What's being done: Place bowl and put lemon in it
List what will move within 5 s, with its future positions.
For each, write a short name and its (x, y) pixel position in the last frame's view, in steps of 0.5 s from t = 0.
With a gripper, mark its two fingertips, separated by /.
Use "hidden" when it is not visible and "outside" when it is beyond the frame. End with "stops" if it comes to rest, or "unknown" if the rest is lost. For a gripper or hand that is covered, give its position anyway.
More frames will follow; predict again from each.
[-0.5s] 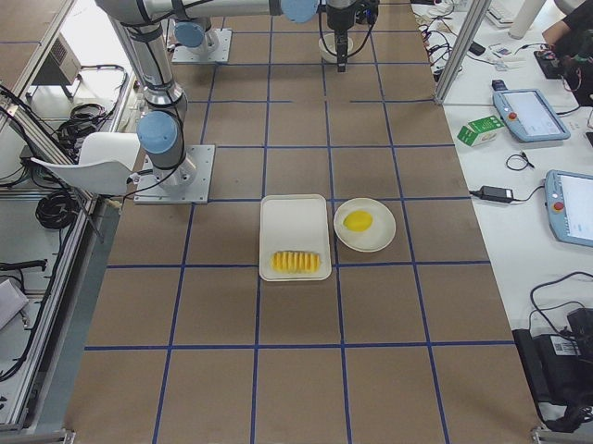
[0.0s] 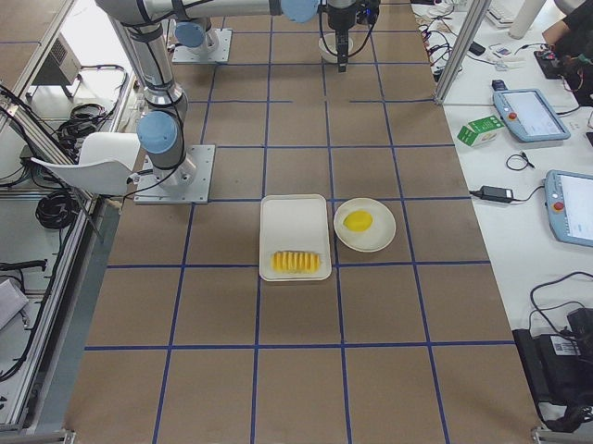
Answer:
white bowl: (335, 48) hidden hidden hidden hidden (334, 54) (333, 69) (331, 85) (331, 90) stops
yellow lemon: (358, 221) (358, 221) (358, 221) (358, 221) (358, 221) (356, 212) (353, 190) (349, 167) (345, 132) (341, 91) (336, 74)
right gripper: (342, 72)/(342, 66) (349, 122)/(351, 115) (355, 169)/(359, 162) (359, 194)/(359, 184) (363, 220)/(359, 207) (364, 225)/(359, 211) (360, 200)/(356, 187) (356, 175)/(354, 163) (350, 140)/(349, 128) (343, 99)/(342, 88) (336, 80)/(336, 71)
left gripper: outside outside (336, 34)/(336, 28) (335, 37)/(335, 32) (334, 40)/(334, 36) (333, 47)/(333, 44) (332, 62)/(332, 58) (331, 77)/(331, 73) (332, 72)/(332, 67) (333, 57)/(333, 52) (334, 49)/(334, 43)

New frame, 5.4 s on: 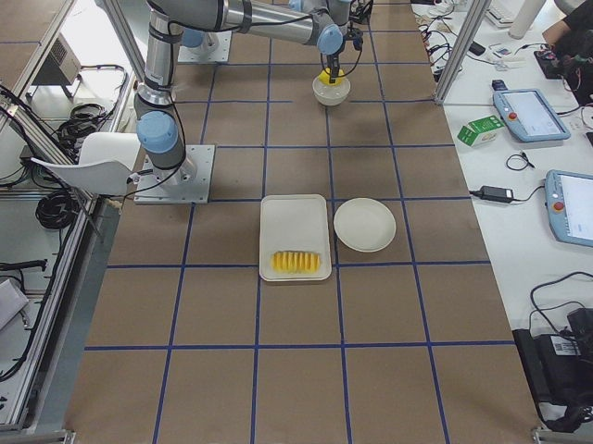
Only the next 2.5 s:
yellow lemon: (332, 79) (332, 83) (332, 87) stops
right gripper: (332, 83)/(332, 74) (333, 80)/(333, 72) (334, 76)/(334, 69) (334, 73)/(334, 67) (329, 68)/(329, 62) (323, 64)/(323, 58)

